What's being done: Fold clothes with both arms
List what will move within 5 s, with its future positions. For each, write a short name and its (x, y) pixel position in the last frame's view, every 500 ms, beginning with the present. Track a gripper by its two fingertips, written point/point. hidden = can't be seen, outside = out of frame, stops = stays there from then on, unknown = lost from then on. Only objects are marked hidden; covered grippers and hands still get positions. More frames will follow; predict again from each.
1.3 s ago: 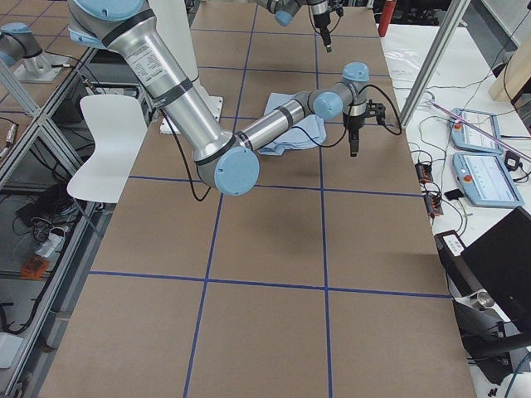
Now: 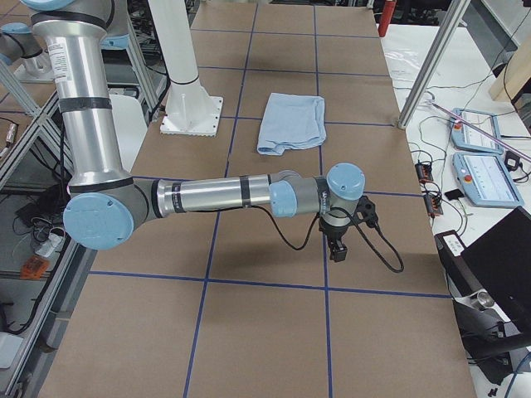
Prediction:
robot's right gripper: (322, 231)/(333, 257) (314, 240)/(323, 266) (313, 242)/(317, 270) (310, 239)/(311, 267) (295, 248)/(293, 277) (287, 255)/(284, 285) stops

